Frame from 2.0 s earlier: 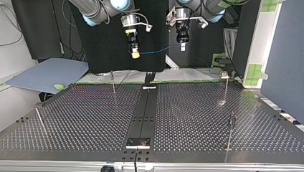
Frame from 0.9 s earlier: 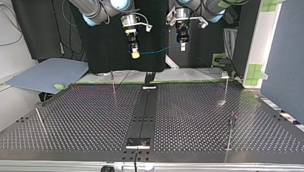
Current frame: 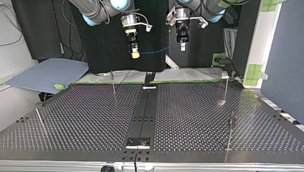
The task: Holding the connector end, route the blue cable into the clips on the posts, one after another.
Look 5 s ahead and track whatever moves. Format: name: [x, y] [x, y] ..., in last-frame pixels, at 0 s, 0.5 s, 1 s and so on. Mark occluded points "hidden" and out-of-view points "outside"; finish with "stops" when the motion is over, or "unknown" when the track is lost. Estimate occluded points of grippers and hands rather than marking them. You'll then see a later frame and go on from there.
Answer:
blue cable: [178, 46] [178, 46] [178, 46] [180, 45] [181, 44] [181, 44] [181, 45] [184, 52] [188, 59] [191, 66] [197, 70]
robot's left gripper: [183, 50] [183, 50] [183, 50] [185, 48] [185, 47] [185, 47] [186, 48] [188, 52] [192, 61] [200, 69] [203, 72]
robot's right gripper: [136, 55] [136, 55] [136, 55] [138, 52] [139, 49] [139, 49] [137, 51] [137, 61] [142, 69] [143, 73] [148, 77]

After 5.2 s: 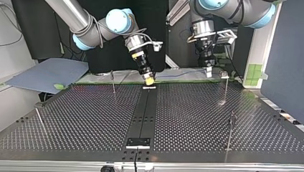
blue cable: [200, 71] [209, 78] [219, 90] [228, 100] [232, 105] [231, 105] [229, 106] [230, 108] [231, 111] [231, 112] [230, 114]
robot's left gripper: [209, 76] [220, 83] [231, 97] [253, 107] [256, 113] [251, 113] [246, 113] [247, 116] [250, 120] [253, 124] [250, 127]
robot's right gripper: [150, 80] [157, 87] [159, 92] [163, 96] [167, 98] [169, 102] [173, 101] [176, 104] [176, 104] [175, 106] [174, 110]

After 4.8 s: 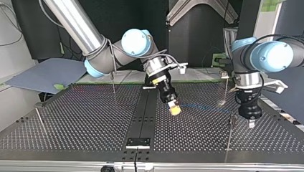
blue cable: [231, 113] [230, 115] [228, 118] [227, 121] [227, 121] [227, 121] [227, 122] [226, 121] [225, 120] [224, 116] [223, 117]
robot's left gripper: [252, 126] [251, 128] [253, 137] [252, 137] [252, 136] [257, 140] [260, 135] [248, 121] [244, 111] [246, 105] [235, 104]
robot's right gripper: [176, 108] [169, 112] [165, 115] [166, 120] [165, 124] [164, 123] [164, 124] [164, 123] stops

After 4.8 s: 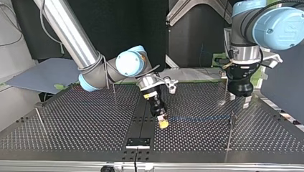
robot's left gripper: [240, 102] [233, 105] [233, 106] [234, 106] [235, 106] [226, 106] [219, 109] [217, 116] [214, 121] [212, 125] [215, 128]

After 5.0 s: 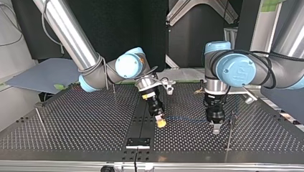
blue cable: [222, 120] [222, 120] [222, 120] [222, 121] [222, 120] [221, 119] [221, 119] [220, 118] [219, 118] [216, 116] [213, 114]
robot's left gripper: [215, 128] [215, 128] [216, 128] [215, 128] [213, 127] [210, 124] [211, 124] [211, 124] [206, 123] [194, 111] [189, 105]
robot's right gripper: [162, 121] [162, 120] [162, 120] [161, 120] [158, 120] [159, 117] [159, 117] [159, 117] [157, 113] [152, 108] [149, 100]

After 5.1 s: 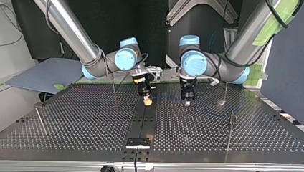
blue cable: [213, 114] [209, 109] [205, 104] [201, 101] [199, 100] [196, 100] [194, 98] [192, 97] [190, 97] [188, 99] [187, 100]
robot's left gripper: [188, 104] [180, 95] [168, 83] [159, 76] [157, 74] [154, 72] [151, 68] [149, 64] [141, 62] [134, 67] [130, 68]
robot's right gripper: [148, 99] [146, 92] [142, 86] [134, 80] [129, 74] [123, 67] [117, 61] [110, 61] [108, 59] [104, 60] [105, 63]

